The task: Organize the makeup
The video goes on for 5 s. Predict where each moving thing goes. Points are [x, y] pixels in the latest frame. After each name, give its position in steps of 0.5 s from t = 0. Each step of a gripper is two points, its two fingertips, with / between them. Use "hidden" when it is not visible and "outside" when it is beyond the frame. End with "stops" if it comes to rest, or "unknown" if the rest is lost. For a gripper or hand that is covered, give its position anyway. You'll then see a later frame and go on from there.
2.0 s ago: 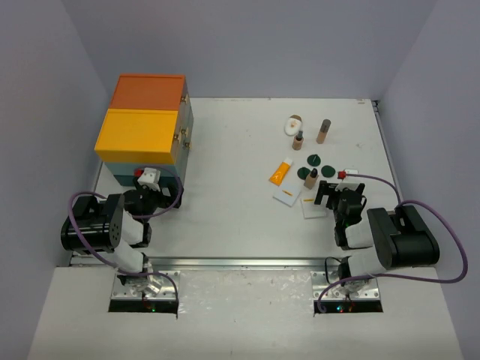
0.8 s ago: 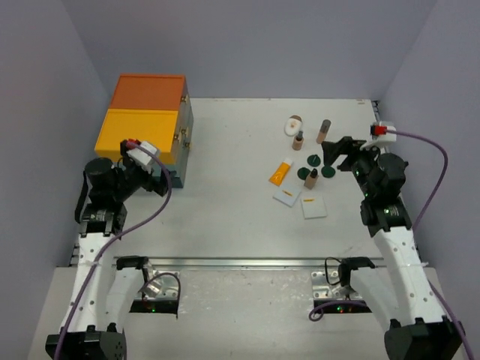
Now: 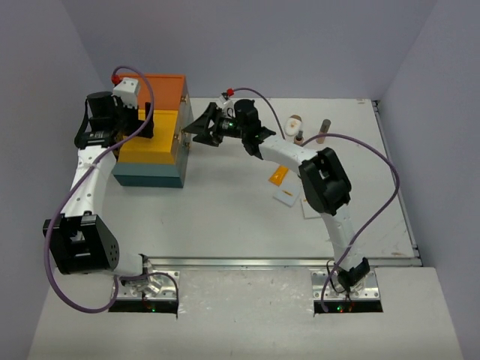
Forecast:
clear drawer of the yellow box: [157, 137] [157, 137] [157, 137] [166, 139] [192, 142] stops
robot's left gripper: [128, 117]/[154, 124] [127, 116]/[154, 122] [128, 115]/[155, 121] [127, 115]/[154, 121] [126, 114]/[154, 120] [126, 114]/[154, 120] [126, 115]/[153, 122] [127, 123]/[154, 131] [127, 124]/[155, 133] [127, 128]/[155, 138] [129, 130]/[156, 140]
robot's right gripper: [184, 130]/[192, 138] [174, 131]/[178, 139] [176, 135]/[177, 138] [189, 136]/[191, 139] [217, 140]/[218, 143] [228, 142]/[238, 146] [268, 147]/[289, 146] [272, 159]/[294, 158] [279, 157]/[305, 160] [278, 159]/[302, 164] [267, 153]/[289, 160]

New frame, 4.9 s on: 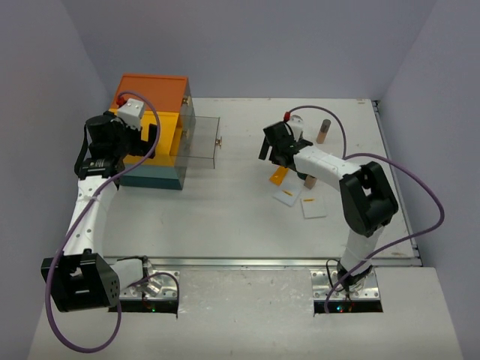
orange tube with white cap: [281, 172] [281, 172] [278, 170] [265, 159] [208, 133] [194, 139] stops
robot's right gripper: [269, 154]/[291, 161] [271, 162]/[291, 169] [280, 165]/[281, 165] [257, 147]/[258, 147] [195, 111]/[196, 111] [184, 129]/[199, 125] [209, 101]/[232, 94] [271, 74]/[296, 76] [282, 108]/[304, 109] [284, 119]/[303, 123] [285, 123]/[302, 128]

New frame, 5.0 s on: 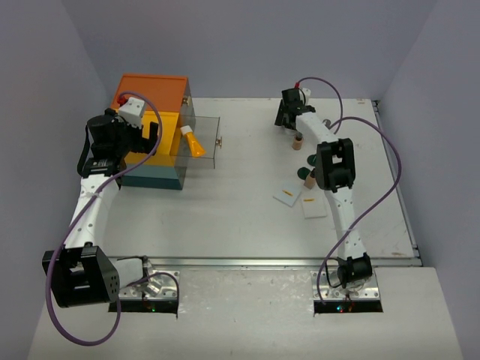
clear drawer of the yellow box: [193, 142] [193, 142] [193, 142] [193, 142] [193, 142] [193, 142] [193, 142] [193, 142] [182, 141] [161, 139] [157, 139]
white oval bottle with brown cap: [291, 124] [288, 122] [283, 116] [235, 90] hidden [196, 155] [196, 156] [197, 156] [185, 155] hidden hidden
robot's left gripper: [130, 126]/[157, 136] [131, 126]/[157, 136] [131, 126]/[158, 136] [132, 129]/[158, 139] [129, 131]/[156, 142] [129, 132]/[156, 143] [125, 132]/[153, 142] [118, 132]/[147, 140] stops
robot's right gripper: [284, 123]/[302, 128] [287, 123]/[300, 126] [276, 115]/[288, 118] [240, 89]/[254, 89] [183, 122]/[198, 115] [179, 136]/[199, 124] [200, 124]/[212, 119] [224, 141]/[233, 143] [208, 144]/[215, 147] [177, 139]/[183, 141] [178, 140]/[185, 142]

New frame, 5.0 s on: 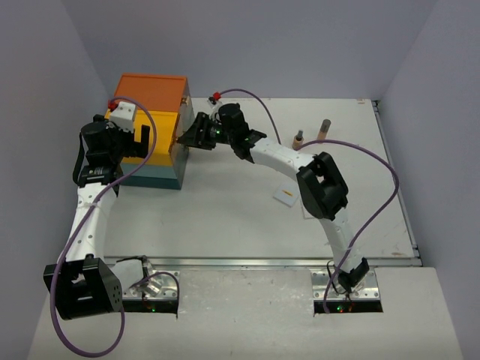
clear drawer of the yellow box: [157, 139] [174, 140] [177, 140] [177, 140] [176, 140] [162, 139] [155, 138] stops
robot's right gripper: [180, 141]/[187, 143] [201, 141]/[209, 144] [197, 110]/[204, 115] [203, 117]/[209, 122] [213, 112]/[217, 117] [184, 127]/[188, 130] [181, 129]/[185, 132] [191, 92]/[197, 100] [190, 100]/[195, 109] [187, 98]/[192, 106] [182, 99]/[186, 105]

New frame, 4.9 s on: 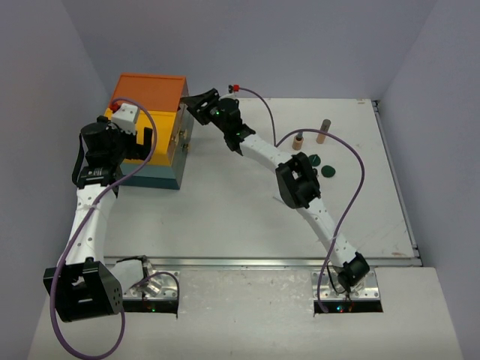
clear drawer of the orange box: [166, 102] [166, 102] [195, 104] [204, 106] stops
white square palette with orange label: hidden hidden [313, 207] [313, 207] [313, 207] [313, 207] [313, 207] [313, 207] [311, 205] [276, 178] [232, 114]
robot's right gripper: [182, 98]/[186, 106] [184, 102]/[185, 105] [218, 106]/[220, 109] [227, 109]/[237, 117] [268, 115]/[284, 116] [291, 178]/[315, 178] [302, 205]/[328, 204] [300, 211]/[324, 210] [301, 215]/[319, 215] [288, 212]/[306, 209] [215, 90]/[233, 86]

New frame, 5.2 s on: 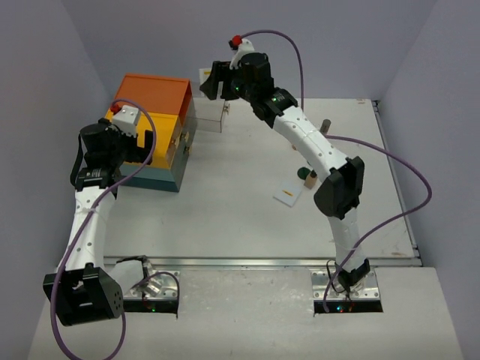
white square palette with orange label: [212, 79] [209, 93] [194, 98] [195, 96] [197, 95] [200, 96] [201, 107] stops
robot's left gripper: [126, 136]/[153, 146] [125, 135]/[153, 145] [125, 129]/[152, 138] [120, 84]/[147, 89] [119, 91]/[146, 94] stops
robot's right gripper: [204, 85]/[222, 83] [201, 99]/[218, 98] [187, 103]/[204, 100] [188, 100]/[205, 97] [192, 100]/[209, 95] [192, 99]/[212, 93] [191, 99]/[210, 94] [234, 123]/[258, 112] [269, 189]/[295, 193] [274, 188]/[296, 199] [278, 189]/[299, 199]

